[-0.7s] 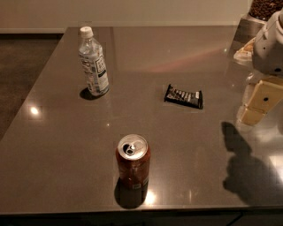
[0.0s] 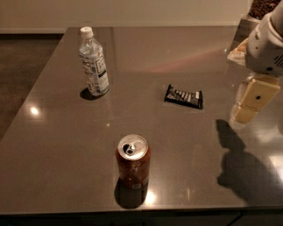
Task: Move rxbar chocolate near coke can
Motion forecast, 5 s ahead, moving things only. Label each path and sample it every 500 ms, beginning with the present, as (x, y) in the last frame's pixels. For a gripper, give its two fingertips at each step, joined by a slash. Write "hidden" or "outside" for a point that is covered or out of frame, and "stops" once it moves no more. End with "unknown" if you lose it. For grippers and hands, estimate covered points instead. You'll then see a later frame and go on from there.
black chocolate bar: (183, 97) (183, 97) (183, 97) (183, 97) (183, 97) (183, 97) (183, 100) (184, 101) (181, 103) (173, 108) (160, 117)
robot gripper: (236, 126)/(229, 58) (220, 121)/(215, 60) (204, 116)/(202, 61) (190, 113)/(191, 64) (184, 116)/(185, 70) (179, 115)/(180, 79) (176, 108)/(176, 91) (178, 107)/(177, 93) (175, 107)/(173, 97) (166, 110)/(164, 104) (152, 120)/(149, 113)

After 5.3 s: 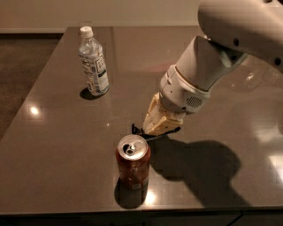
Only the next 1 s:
black chocolate bar: (155, 129) (156, 139) (157, 146)
red coke can: (133, 162) (133, 164) (133, 169)
robot gripper: (148, 133)/(145, 126) (149, 143)/(145, 136) (150, 150)/(145, 141)

